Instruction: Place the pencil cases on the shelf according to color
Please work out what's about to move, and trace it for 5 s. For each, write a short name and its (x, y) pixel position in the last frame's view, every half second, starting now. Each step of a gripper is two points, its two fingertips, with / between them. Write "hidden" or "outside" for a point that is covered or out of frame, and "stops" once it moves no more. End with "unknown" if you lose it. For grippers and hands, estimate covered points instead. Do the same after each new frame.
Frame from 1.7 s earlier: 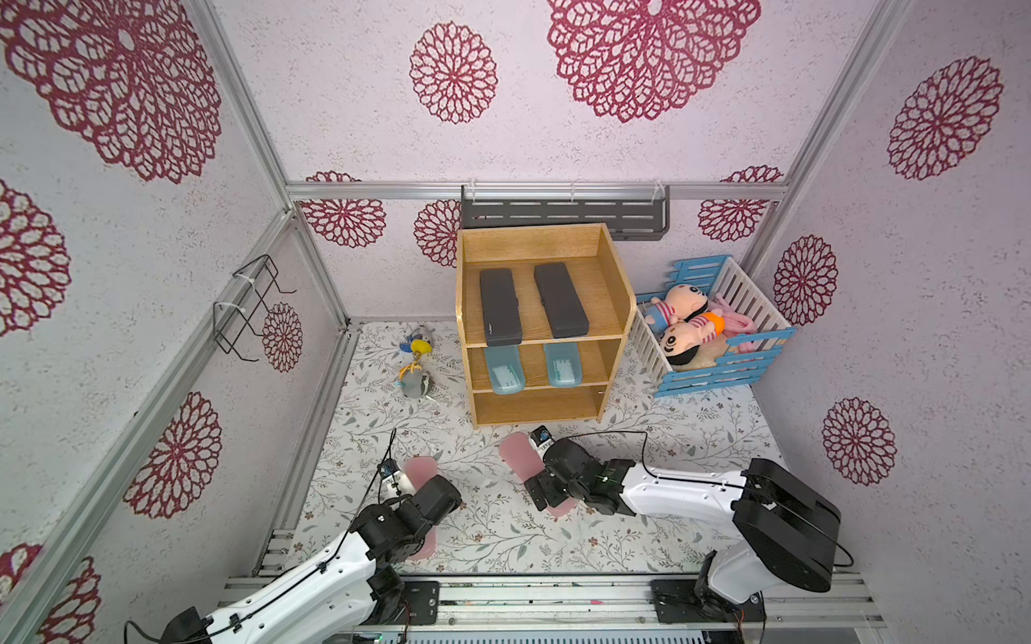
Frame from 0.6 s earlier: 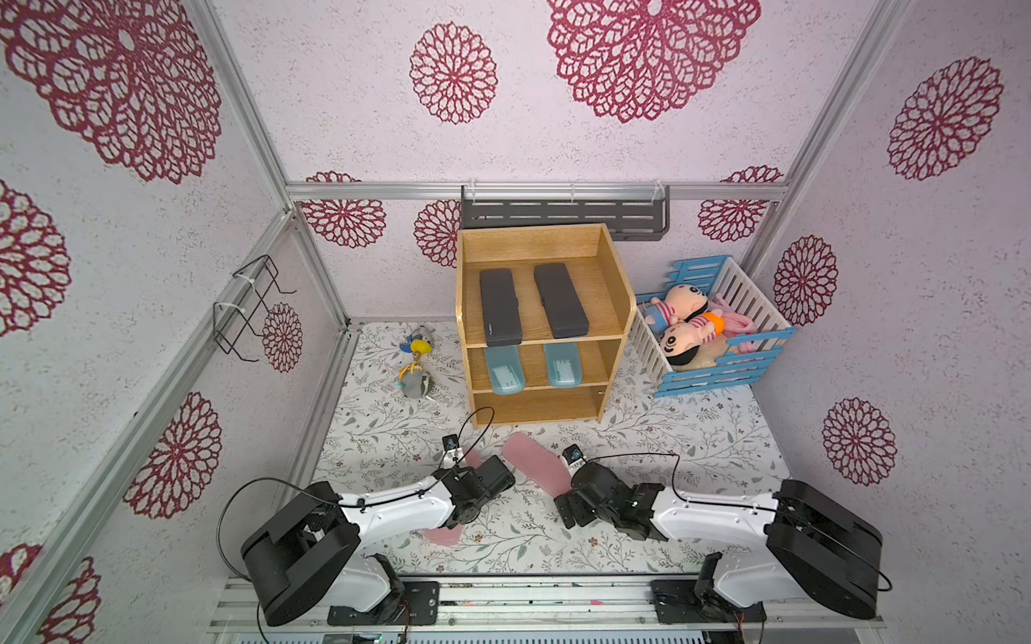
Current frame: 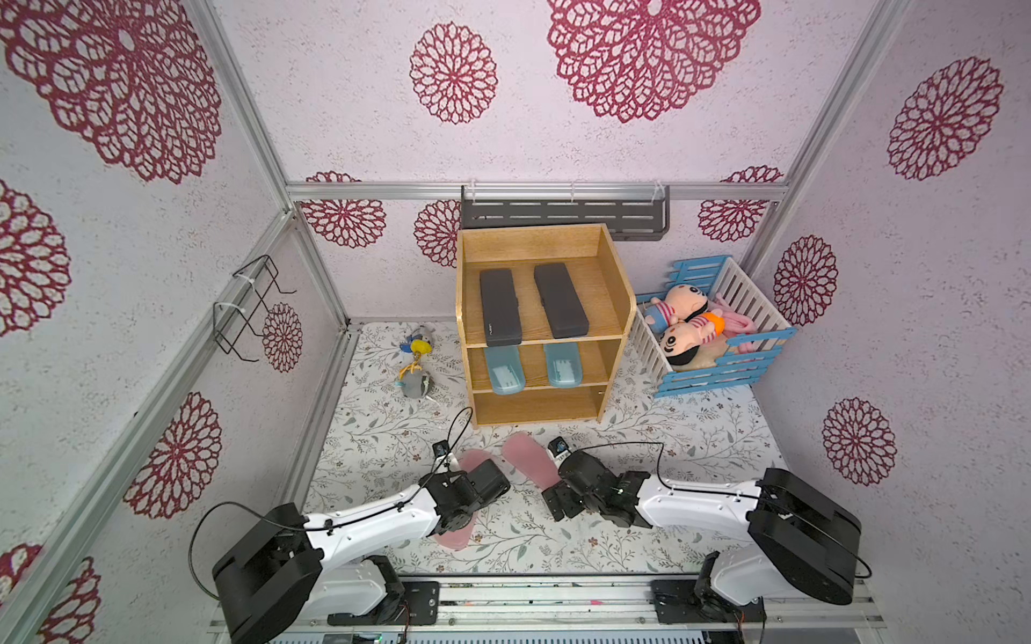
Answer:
pink pencil case: (540, 469) (544, 465) (555, 457) (568, 440) (567, 417) (567, 412) (570, 423) (570, 423) (567, 413) (565, 406) (565, 404)
pink pencil case: (464, 499) (464, 499) (464, 499) (464, 499) (464, 499) (464, 499) (464, 499) (464, 499) (464, 499) (468, 499) (490, 497)
robot's left gripper: (441, 501)/(481, 484) (421, 500)/(461, 478) (414, 494)/(454, 472) (412, 491)/(451, 468) (416, 486)/(455, 463) (414, 484)/(453, 461) (418, 490)/(456, 468) (429, 498)/(467, 478) (433, 498)/(470, 477) (430, 513)/(469, 493) (478, 507)/(518, 496)
robot's right gripper: (545, 496)/(578, 474) (544, 498)/(577, 478) (560, 501)/(590, 490) (569, 480)/(601, 474) (560, 446)/(591, 444) (557, 437)/(595, 435) (579, 458)/(598, 457) (574, 469)/(591, 467) (565, 443)/(583, 441) (569, 444)/(597, 441) (576, 463)/(612, 458)

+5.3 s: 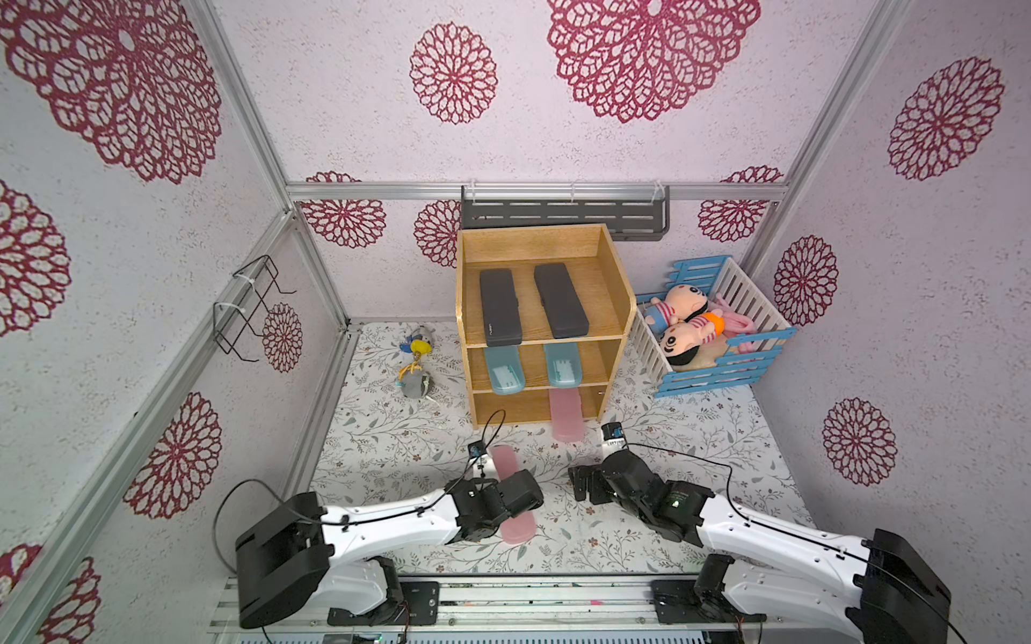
pink pencil case: (511, 494) (509, 494) (507, 494) (509, 493) (522, 490) (535, 470) (527, 435) (515, 419) stops
robot's left gripper: (482, 499)/(522, 484) (424, 503)/(463, 481) (407, 501)/(445, 477) (405, 501)/(444, 478) (404, 500)/(443, 476) (406, 489)/(445, 465) (406, 478)/(443, 453) stops
robot's right gripper: (569, 472)/(608, 467) (523, 519)/(561, 505) (493, 537)/(531, 517) (492, 529)/(528, 511) (521, 526)/(553, 515) (528, 512)/(561, 502) (514, 466)/(546, 461) (505, 447)/(535, 444) (501, 448)/(538, 442) (516, 469)/(551, 462) (519, 474)/(539, 469)

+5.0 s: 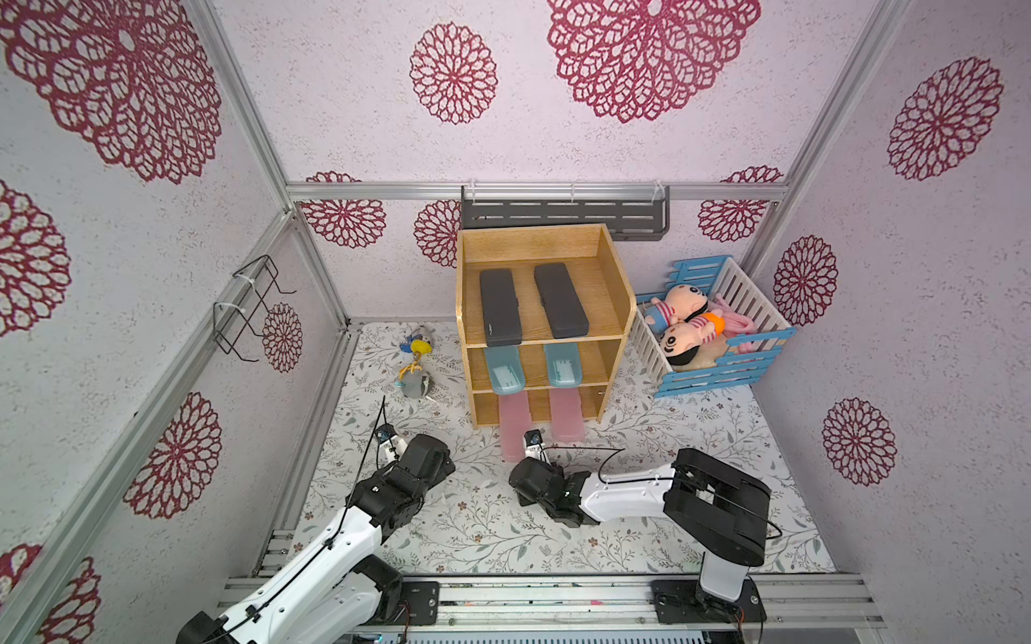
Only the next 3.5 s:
robot's left gripper: (403, 477)/(440, 452) (400, 477)/(437, 452) (390, 469)/(428, 444) (359, 431)/(403, 410) (333, 429)/(372, 408) (343, 403)/(383, 387) stops
robot's right gripper: (519, 474)/(539, 469) (512, 452)/(532, 449) (528, 456)/(567, 450) (637, 409)/(683, 415) (666, 406)/(710, 414) (658, 399)/(700, 403) stops

